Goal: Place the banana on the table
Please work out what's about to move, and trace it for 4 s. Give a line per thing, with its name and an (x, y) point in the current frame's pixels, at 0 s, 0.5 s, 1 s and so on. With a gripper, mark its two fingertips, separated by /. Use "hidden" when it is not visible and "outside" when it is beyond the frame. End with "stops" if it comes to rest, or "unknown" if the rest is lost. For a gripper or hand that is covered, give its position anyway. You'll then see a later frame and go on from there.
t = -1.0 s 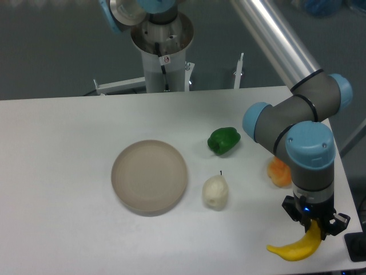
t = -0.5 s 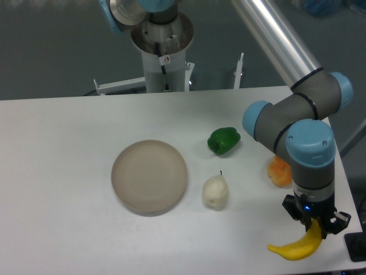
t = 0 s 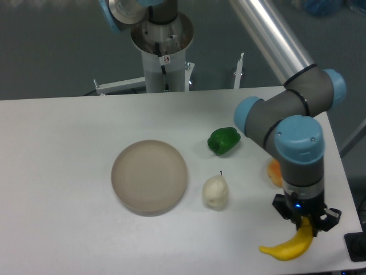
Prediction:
yellow banana: (303, 229) (288, 227) (284, 213) (280, 207) (274, 207) (272, 208) stops
gripper: (318, 230)/(303, 226) (296, 234)/(281, 232) (294, 208)/(281, 209) (287, 203)/(275, 204) (281, 204)/(269, 206) (277, 204)/(265, 206) (278, 205)/(261, 207) (303, 208)/(269, 211) (332, 208)/(294, 206)

